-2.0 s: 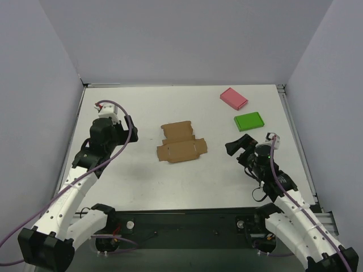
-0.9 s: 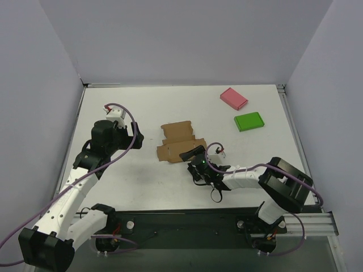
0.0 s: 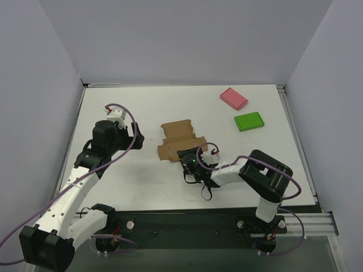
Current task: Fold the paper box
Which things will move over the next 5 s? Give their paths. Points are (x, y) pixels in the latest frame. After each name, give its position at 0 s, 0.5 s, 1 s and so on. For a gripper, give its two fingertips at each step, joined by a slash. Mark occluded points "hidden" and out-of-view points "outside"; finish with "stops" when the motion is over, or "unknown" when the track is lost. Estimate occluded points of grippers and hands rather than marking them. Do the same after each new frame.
brown cardboard box: (181, 142) (182, 136) (184, 134) (186, 138) (182, 154) (182, 159) (182, 164) (183, 170) (184, 172) stops
robot's left gripper: (125, 137)/(144, 137) (126, 138)/(144, 138) (131, 137)/(149, 139) (145, 132)/(159, 140) (159, 110)/(170, 127) (170, 123)/(176, 138) (177, 136)/(179, 146) (181, 147)/(181, 147) (179, 154)/(179, 154) (178, 153)/(178, 153) (180, 156)/(180, 156)
robot's right gripper: (179, 152)/(181, 159) (187, 152)/(187, 152) (193, 148)/(193, 148) (200, 144)/(200, 144) (200, 156)/(200, 156) (201, 161)/(201, 161) (201, 162)/(201, 162) (205, 159)/(205, 159) (206, 145)/(216, 149) (201, 153)/(213, 149) (198, 164)/(204, 159)

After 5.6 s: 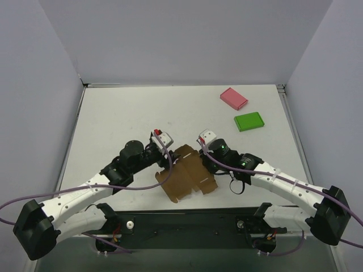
brown cardboard box: (187, 174) (189, 175) (189, 176) (188, 177) (187, 179) (186, 181) (185, 185) (179, 186) (174, 184) (172, 184) (175, 178)
robot's left gripper: (170, 142)/(181, 154) (170, 166)/(178, 170) (182, 171)/(188, 173) (182, 173)/(189, 175) (162, 152)/(175, 158) (173, 153)/(179, 158) (174, 164)/(174, 164) (165, 162)/(165, 162) (163, 162)/(163, 162) (163, 162)/(163, 162) (159, 159)/(159, 159)
robot's right gripper: (203, 162)/(203, 162) (202, 159)/(202, 159) (202, 161)/(202, 161) (201, 162)/(201, 162) (199, 159)/(199, 159) (198, 162)/(198, 162) (195, 164)/(207, 154) (187, 164)/(198, 168) (179, 158)/(187, 167) (176, 155)/(183, 166) (183, 150)/(191, 160)

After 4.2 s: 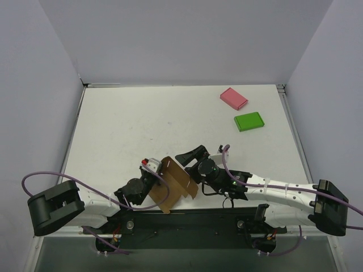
brown cardboard box: (172, 184) (173, 184) (177, 174) (178, 172) (176, 180) (177, 175) (178, 176) (178, 180) stops
robot's right gripper: (177, 157)/(185, 167) (175, 155)/(182, 165) (188, 147)/(195, 157) (182, 147)/(189, 157) (179, 146)/(184, 156) (172, 151)/(178, 161) (175, 156)/(182, 168) (177, 155)/(184, 166) (177, 156)/(181, 165) (179, 156)/(182, 163) (180, 156)/(181, 162)

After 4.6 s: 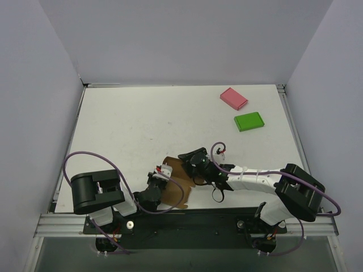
brown cardboard box: (179, 181) (180, 180) (180, 178) (181, 177) (184, 173) (186, 174) (187, 176) (189, 176) (190, 175) (190, 175) (192, 173)
robot's left gripper: (161, 166)/(161, 166) (161, 166)/(161, 166) (159, 166)/(162, 167) (161, 160)/(172, 167) (146, 162)/(158, 166) (145, 169)/(156, 171) (155, 173)/(162, 176) (164, 175)/(169, 178) (167, 171)/(171, 174) (169, 169)/(173, 172) (169, 167)/(175, 172)
robot's right gripper: (180, 156)/(182, 162) (180, 157)/(181, 162) (176, 157)/(176, 157) (176, 157)/(176, 157) (177, 157)/(177, 157) (180, 160)/(180, 160) (182, 161)/(182, 161) stops

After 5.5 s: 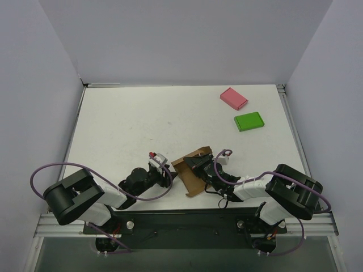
brown cardboard box: (194, 171) (192, 173) (191, 174) (192, 175) (193, 178) (192, 178) (192, 178) (192, 178) (192, 178) (192, 177) (191, 175)
robot's left gripper: (169, 166)/(178, 173) (171, 165)/(179, 172) (171, 165)/(177, 169) (172, 163)/(178, 166) (171, 164)/(183, 171) (164, 166)/(174, 174) (167, 171)/(173, 176) (169, 171)/(174, 176) (170, 172)/(175, 176) (170, 170)/(176, 173) (167, 167)/(174, 171)

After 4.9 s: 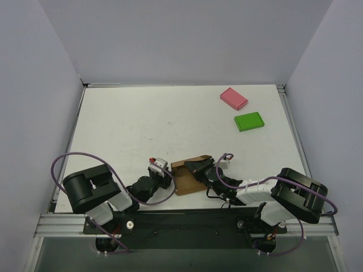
brown cardboard box: (191, 175) (191, 175) (191, 174) (191, 174) (188, 174) (185, 176) (185, 182) (184, 185) (182, 186) (180, 184) (183, 187)
robot's left gripper: (168, 167)/(174, 171) (165, 166)/(175, 171) (167, 165)/(175, 169) (169, 165)/(174, 168) (171, 163)/(173, 164) (172, 161)/(174, 161) (171, 169)/(173, 169) (171, 172)/(173, 173) (170, 172)/(172, 172) (170, 168)/(171, 169) (169, 169)/(175, 171)
robot's right gripper: (185, 163)/(185, 163) (185, 163)/(185, 163) (185, 163)/(185, 163) (185, 163)/(185, 163) (185, 163)/(187, 165) (198, 161)/(204, 166) (210, 175)/(222, 174) (205, 177)/(212, 175) (204, 178)/(204, 178) (201, 179)/(201, 179) (205, 179)/(205, 179)

